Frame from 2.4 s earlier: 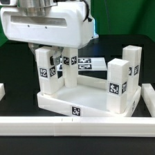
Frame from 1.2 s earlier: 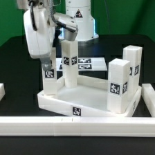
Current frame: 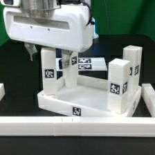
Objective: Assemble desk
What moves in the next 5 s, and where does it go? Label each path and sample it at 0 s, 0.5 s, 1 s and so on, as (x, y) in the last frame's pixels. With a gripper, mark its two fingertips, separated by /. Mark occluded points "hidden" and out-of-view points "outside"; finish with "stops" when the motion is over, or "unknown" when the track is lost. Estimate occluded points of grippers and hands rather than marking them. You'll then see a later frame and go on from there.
gripper: (38, 61)/(61, 66) (36, 62)/(64, 64) (38, 63)/(62, 63) (43, 63)/(56, 63) (46, 63)/(56, 65) (49, 63)/(54, 67) (51, 62)/(53, 67) (50, 61)/(55, 69) (44, 61)/(62, 68) (39, 62)/(67, 65) (36, 63)/(66, 62)

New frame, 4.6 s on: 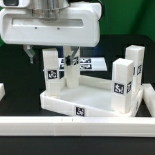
gripper: (39, 62)/(67, 64) (36, 63)/(65, 62) (44, 63)/(57, 63) (45, 62)/(56, 64) (48, 63)/(54, 66) (51, 63)/(52, 67) (48, 61)/(58, 70) (41, 62)/(62, 68) (35, 65)/(64, 67) (35, 65)/(64, 64) (42, 65)/(56, 65)

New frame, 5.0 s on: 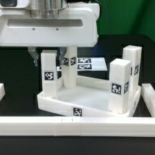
white desk leg: (49, 74) (50, 75) (53, 75) (54, 75) (54, 75) (54, 75) (54, 75) (54, 75) (55, 75) (54, 75) (52, 75)
white desk top with attached legs: (90, 95) (92, 95) (93, 95) stops
gripper: (42, 65)/(56, 65) (43, 64)/(54, 66) (49, 64)/(54, 67) (50, 64)/(52, 68) (45, 61)/(59, 69) (40, 62)/(62, 68) (37, 63)/(65, 65) (40, 66)/(70, 64) (47, 66)/(61, 65) (47, 65)/(60, 65) (47, 64)/(58, 66)

